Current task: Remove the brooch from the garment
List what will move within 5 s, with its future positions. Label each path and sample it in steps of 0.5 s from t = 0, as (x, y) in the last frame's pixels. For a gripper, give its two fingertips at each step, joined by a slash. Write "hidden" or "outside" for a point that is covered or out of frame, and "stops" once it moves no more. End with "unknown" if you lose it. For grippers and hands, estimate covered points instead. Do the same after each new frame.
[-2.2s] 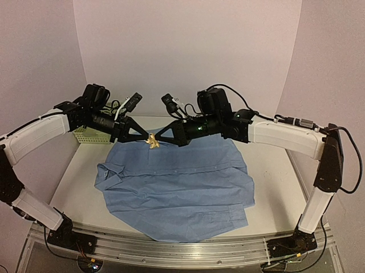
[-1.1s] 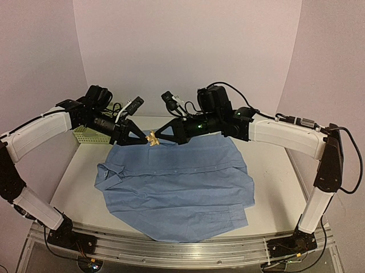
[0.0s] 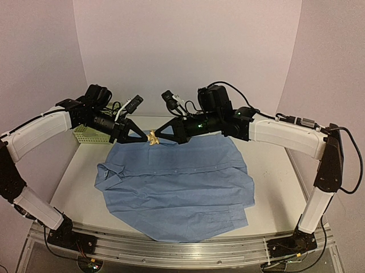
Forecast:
robot's right gripper: (156, 135)/(156, 135) (149, 141)/(155, 138) (145, 137)/(148, 136) (143, 138)/(148, 135) (147, 137)/(153, 133) (149, 135)/(153, 133) (150, 136)/(152, 135) (150, 136)/(152, 136) (149, 135)/(151, 134) stops

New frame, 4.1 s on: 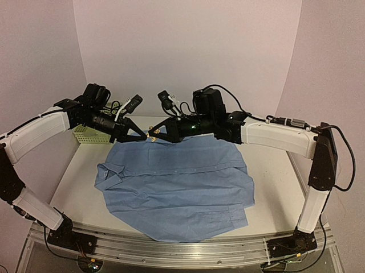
red and gold brooch: (153, 134) (153, 135) (153, 135) (153, 137) (147, 148) (143, 156) (143, 157) (142, 159) (141, 161) (152, 156) (193, 140)
robot's left gripper: (146, 137)/(146, 138) (146, 136)/(146, 137) (148, 135)/(148, 135) (145, 141)/(145, 142) (134, 153)/(134, 153) (135, 150)/(135, 150) (135, 151)/(135, 152) (134, 153)/(134, 153) (134, 155)/(134, 156) (133, 152)/(134, 158) (130, 149)/(129, 164)
robot's right gripper: (149, 134)/(150, 133) (149, 133)/(150, 132) (146, 133)/(150, 131) (141, 138)/(151, 131) (148, 123)/(161, 119) (148, 140)/(155, 142) (145, 153)/(148, 156) (144, 159)/(145, 161) (144, 160)/(144, 160) (150, 157)/(150, 157) (200, 134)/(200, 134)

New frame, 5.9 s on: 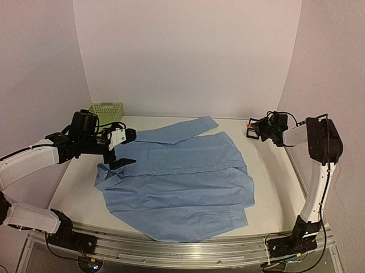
red and gold brooch: (250, 126) (251, 127) (254, 128) (253, 130) (252, 133) (252, 133) stops
robot's left gripper: (130, 136)/(135, 161) (130, 136)/(135, 161) (129, 135)/(135, 160) (131, 135)/(136, 160) (131, 134)/(136, 159) (130, 134)/(136, 159) (130, 134)/(136, 159) (130, 133)/(136, 158) (130, 133)/(136, 158) (124, 128)/(133, 149) (97, 140)/(114, 145)
robot's right gripper: (252, 125)/(252, 125) (253, 126)/(253, 127) (256, 127)/(256, 127) (255, 129)/(255, 129) (254, 131)/(254, 131) (253, 128)/(256, 135) (251, 121)/(259, 134) (247, 123)/(258, 135) (249, 123)/(261, 134) (249, 114)/(264, 124) (262, 132)/(279, 136)

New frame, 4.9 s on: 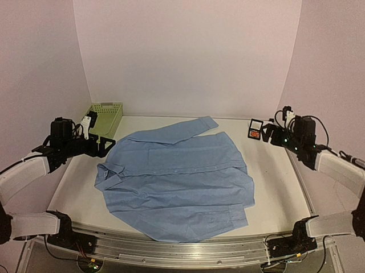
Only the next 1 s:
robot's left gripper: (97, 138)/(114, 143) (95, 155)/(111, 163) (85, 154)/(104, 156)
robot's right gripper: (261, 128)/(278, 133) (265, 157)/(282, 157) (267, 161)/(284, 161)

